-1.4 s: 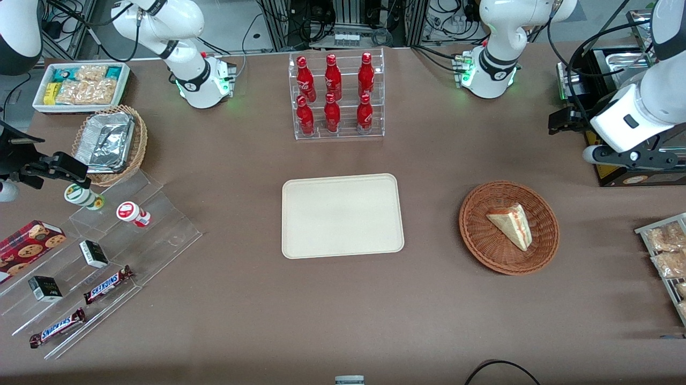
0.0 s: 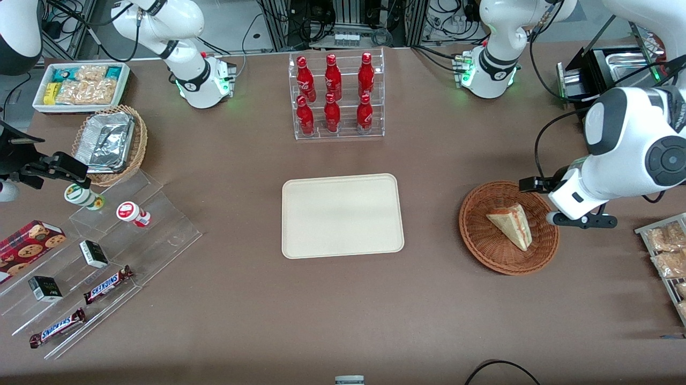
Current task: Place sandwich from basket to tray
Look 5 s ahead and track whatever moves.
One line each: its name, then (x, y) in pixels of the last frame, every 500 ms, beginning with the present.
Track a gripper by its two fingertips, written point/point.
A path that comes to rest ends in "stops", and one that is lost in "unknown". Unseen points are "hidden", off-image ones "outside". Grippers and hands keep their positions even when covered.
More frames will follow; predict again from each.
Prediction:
triangular sandwich: (512, 226) (512, 226) (512, 226) (512, 226) (512, 226) (511, 225) (505, 217) (458, 215) (394, 221) (357, 221) (349, 220)
gripper: (524, 189)/(559, 191) (518, 204)/(548, 193) (513, 216)/(535, 197) (509, 219)/(530, 201) (504, 225)/(524, 207) (505, 220)/(514, 212) (512, 208)/(516, 205) (459, 196)/(464, 195) (391, 207)/(396, 206) (350, 206)/(355, 205) (345, 209)/(350, 208)

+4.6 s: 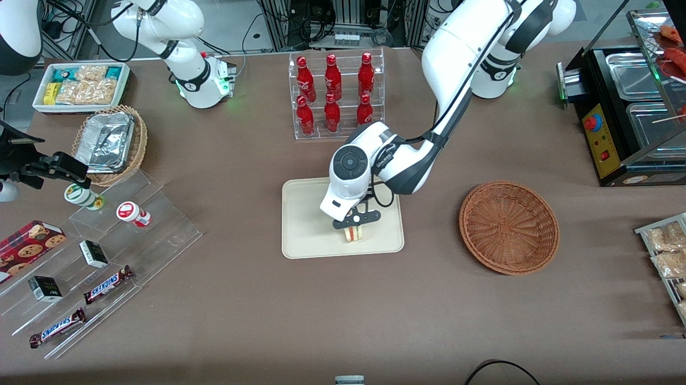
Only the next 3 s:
gripper: (347, 206)/(351, 205) (345, 209)/(350, 207) (336, 211)/(352, 207) (338, 202)/(370, 194) (390, 204)/(426, 197) (459, 194)/(496, 191) (529, 158)/(568, 157)

